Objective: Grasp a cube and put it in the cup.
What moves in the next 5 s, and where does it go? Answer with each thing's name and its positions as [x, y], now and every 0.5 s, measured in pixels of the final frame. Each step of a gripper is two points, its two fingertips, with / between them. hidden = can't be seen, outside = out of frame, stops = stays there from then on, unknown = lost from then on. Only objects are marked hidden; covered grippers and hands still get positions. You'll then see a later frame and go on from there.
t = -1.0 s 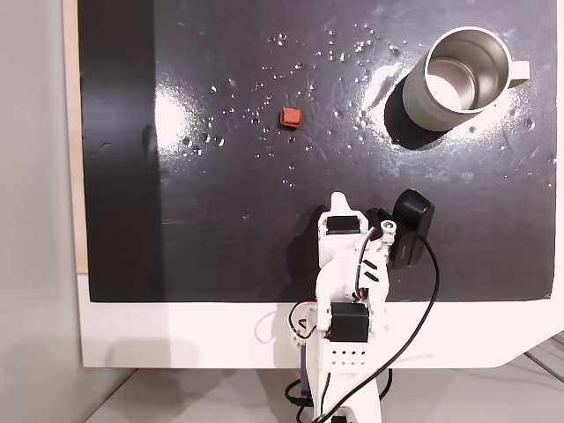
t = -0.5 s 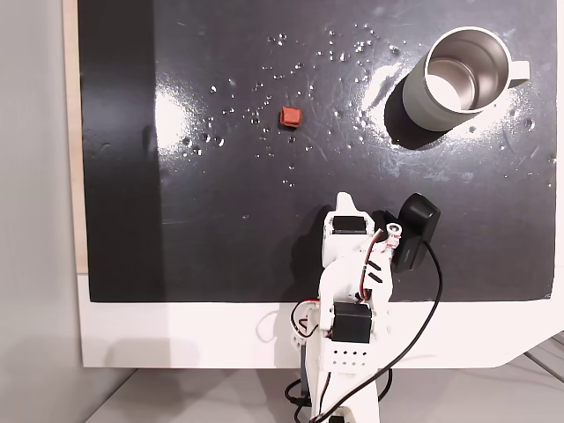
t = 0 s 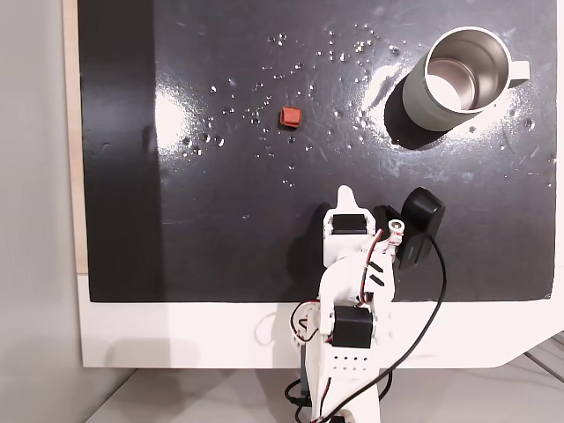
white robot gripper: [345, 187]/[344, 194] [336, 155]/[335, 164] [316, 130]/[314, 141] [303, 116]/[300, 134] [292, 104]/[288, 132] [295, 99]/[289, 134] [295, 101]/[289, 135] [295, 102]/[289, 132] [293, 102]/[289, 127] [292, 108]/[289, 125] [290, 103]/[287, 118]

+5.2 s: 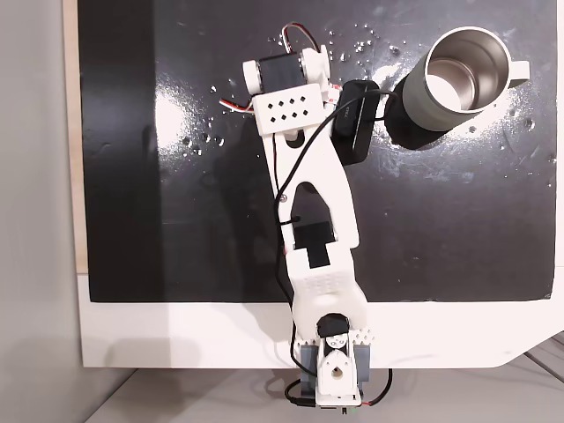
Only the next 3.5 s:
small red cube: hidden hidden hidden [420, 63] [451, 56] [464, 57] [450, 71] [436, 85]
white robot gripper: [289, 100]/[286, 115] [290, 80]/[286, 98] [330, 67]/[325, 85] [426, 56]/[418, 73] [457, 49]/[447, 65] [479, 46]/[465, 64] [486, 50]/[467, 71] [494, 54]/[469, 79]

